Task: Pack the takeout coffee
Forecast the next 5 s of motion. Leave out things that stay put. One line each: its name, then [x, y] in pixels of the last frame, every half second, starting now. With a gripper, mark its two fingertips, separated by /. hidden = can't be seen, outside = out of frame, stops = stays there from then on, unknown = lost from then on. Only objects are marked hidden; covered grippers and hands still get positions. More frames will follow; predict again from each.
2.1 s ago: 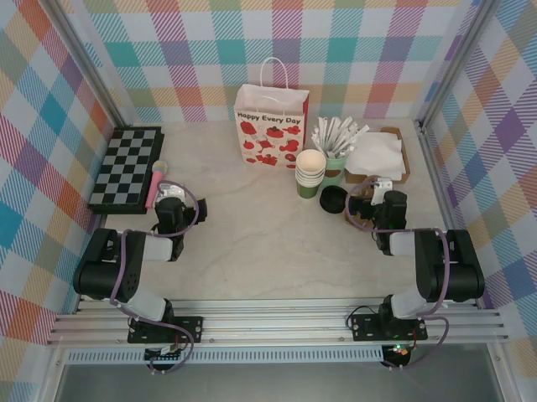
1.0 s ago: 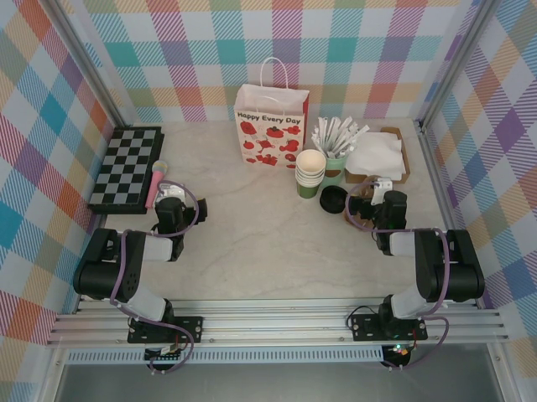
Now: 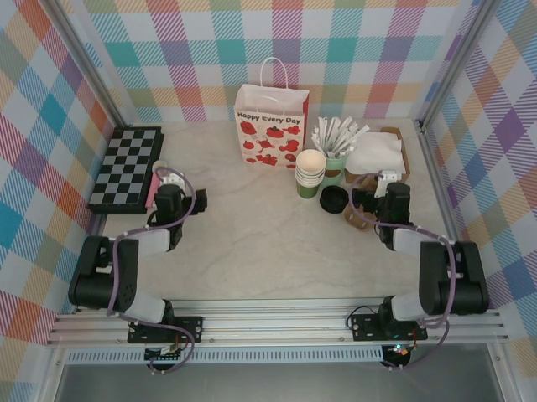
green paper cup: [310, 169] [310, 169] [310, 169] [310, 170] [310, 170] [310, 173] [310, 173] [309, 173] [312, 173] [314, 168] [294, 172]
robot's left gripper: [171, 193]/[199, 191] [187, 173]/[218, 166] [251, 174]/[276, 169] [288, 162]/[303, 161] [295, 163]/[299, 163] [296, 165]/[300, 165] [296, 165]/[299, 165] [297, 163]/[298, 163] [300, 164]/[301, 164] [300, 158]/[300, 158] [281, 144]/[281, 144]
robot's right gripper: [356, 188]/[384, 189] [368, 153]/[395, 164] [348, 172]/[365, 189] [350, 172]/[371, 192] [350, 174]/[373, 193] [351, 175]/[374, 193] [351, 175]/[374, 193] [351, 175]/[374, 193] [350, 176]/[374, 194] [350, 178]/[373, 195] [350, 185]/[368, 197]

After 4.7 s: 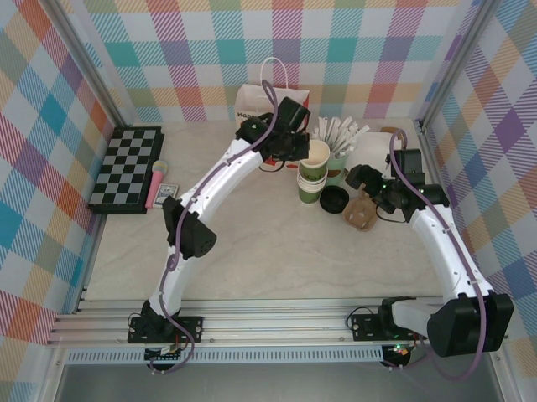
green paper cup: [314, 161] [280, 179] [272, 216] [274, 226] stops
black plastic lid: [334, 199] [334, 199] [334, 199] [334, 199] [334, 198] [333, 198] [334, 197] [336, 191] [331, 191] [320, 195] [313, 192]
brown pulp cup carrier: [366, 203] [366, 203] [373, 201] [388, 193] [391, 189] [391, 187] stops
robot's left gripper: [299, 150]/[300, 150] [260, 157]/[261, 157] [255, 218]/[256, 218] [261, 217]/[262, 217] [261, 218]/[263, 219] [260, 215]/[267, 217] [257, 212]/[269, 215] [249, 206]/[269, 208] [248, 204]/[274, 206] [278, 182]/[299, 186] [289, 186]/[299, 190]
robot's right gripper: [351, 179]/[374, 195] [338, 189]/[353, 203] [321, 202]/[335, 219] [340, 202]/[355, 218] [340, 195]/[353, 203] [343, 197]/[351, 202] [341, 195]/[349, 199] [346, 197]/[350, 199] [352, 192]/[353, 192] [332, 187]/[333, 187] [317, 182]/[317, 182]

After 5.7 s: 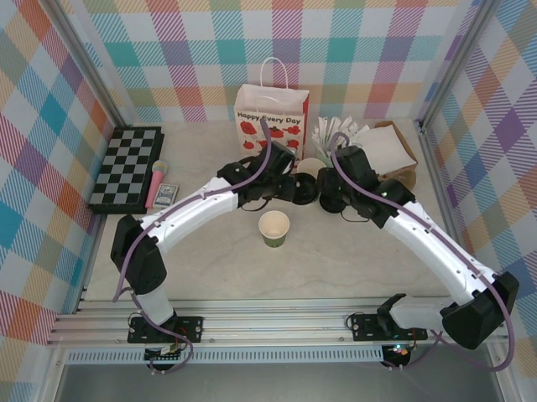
black plastic lid: [303, 188] [301, 183] [300, 178] [300, 169] [290, 172] [276, 181] [264, 194] [259, 196] [257, 196] [255, 196] [253, 195]
robot's left gripper: [290, 185]/[292, 186] [287, 177]/[289, 177] [287, 177]/[289, 178] [279, 175]/[293, 177] [226, 174]/[251, 165] [220, 180]/[240, 170] [240, 189]/[249, 184] [242, 196]/[248, 194] [245, 198]/[249, 196] stops
robot's right gripper: [323, 176]/[339, 178] [306, 182]/[320, 188] [309, 185]/[311, 185] [313, 169]/[315, 169] [304, 167]/[306, 165] [281, 170]/[282, 168] [268, 188]/[269, 187] [261, 191]/[261, 190] [260, 190]/[260, 189] [256, 190]/[256, 190] [251, 191]/[251, 190]

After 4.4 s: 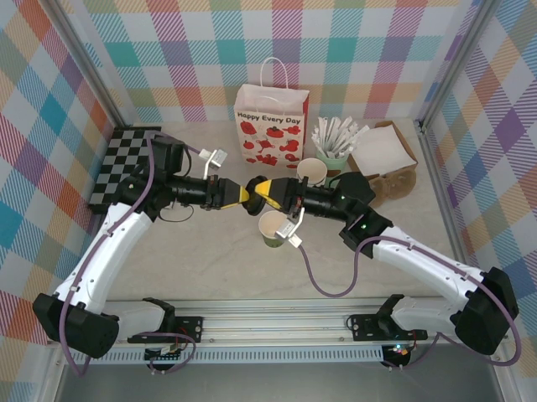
black plastic lid: [256, 196] [253, 195] [251, 193] [246, 194] [250, 209] [264, 214] [270, 217] [274, 220] stops
robot's left gripper: [246, 198]/[248, 197] [247, 199]/[248, 199] [244, 198]/[245, 197] [231, 192]/[231, 192] [238, 210]/[238, 210] [253, 214]/[254, 214] [259, 215]/[260, 215] [263, 217]/[263, 217] stops
robot's right gripper: [257, 191]/[257, 190] [252, 191]/[252, 190] [252, 195]/[250, 189] [268, 213]/[270, 176] [286, 183]/[315, 182] [301, 212]/[320, 227] [297, 215]/[312, 228] [294, 220]/[304, 229] [292, 225]/[300, 233] [289, 227]/[297, 234] [288, 226]/[296, 234]

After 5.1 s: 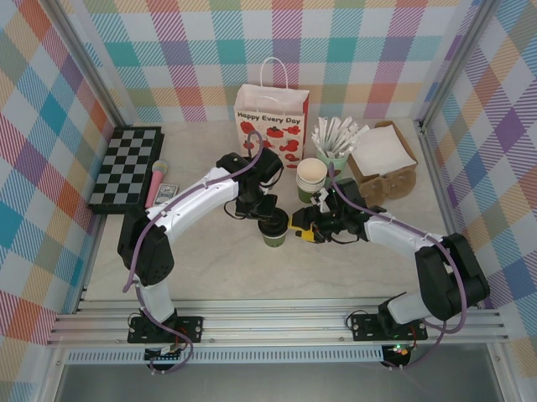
green paper cup: [274, 229] [274, 229] [275, 228] [277, 226] [283, 222] [284, 230] [284, 231] [287, 231] stops
black plastic lid: [274, 222] [274, 223] [275, 223] [277, 221] [283, 219] [284, 226] [284, 227] [287, 227] stops
robot's left gripper: [263, 219]/[263, 219] [264, 220]/[264, 220] [264, 221]/[265, 221] [264, 225]/[265, 225] [274, 211]/[274, 212] [277, 218]/[277, 218] [278, 220]/[278, 220] [278, 221]/[279, 221] [282, 219]/[283, 220] stops
robot's right gripper: [288, 226]/[296, 234] [287, 225]/[295, 233] [288, 226]/[294, 232] [288, 229]/[293, 234] [294, 208]/[301, 216] [296, 214]/[302, 220] [296, 220]/[302, 226] [296, 218]/[302, 225] [294, 213]/[303, 222] [294, 215]/[302, 224] [296, 208]/[304, 220]

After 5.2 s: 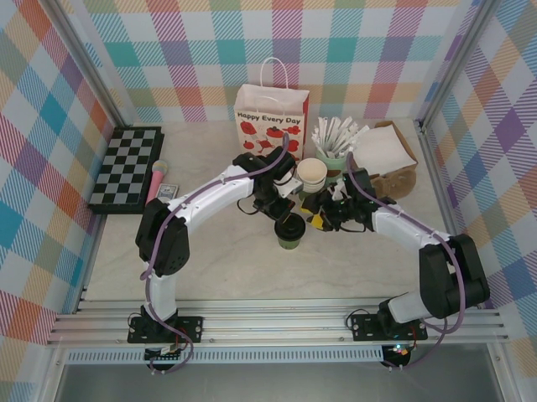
green paper cup: [289, 231] [289, 231] [290, 229] [289, 224] stops
black plastic lid: [289, 227] [289, 227] [290, 224] [289, 218] stops
robot's right gripper: [300, 209]/[307, 220] [299, 217]/[306, 225] [301, 208]/[314, 222] [303, 227]/[318, 240] [299, 227]/[313, 238] [295, 230]/[309, 240] [295, 224]/[310, 233] [294, 212]/[311, 224] [290, 216]/[305, 229] stops

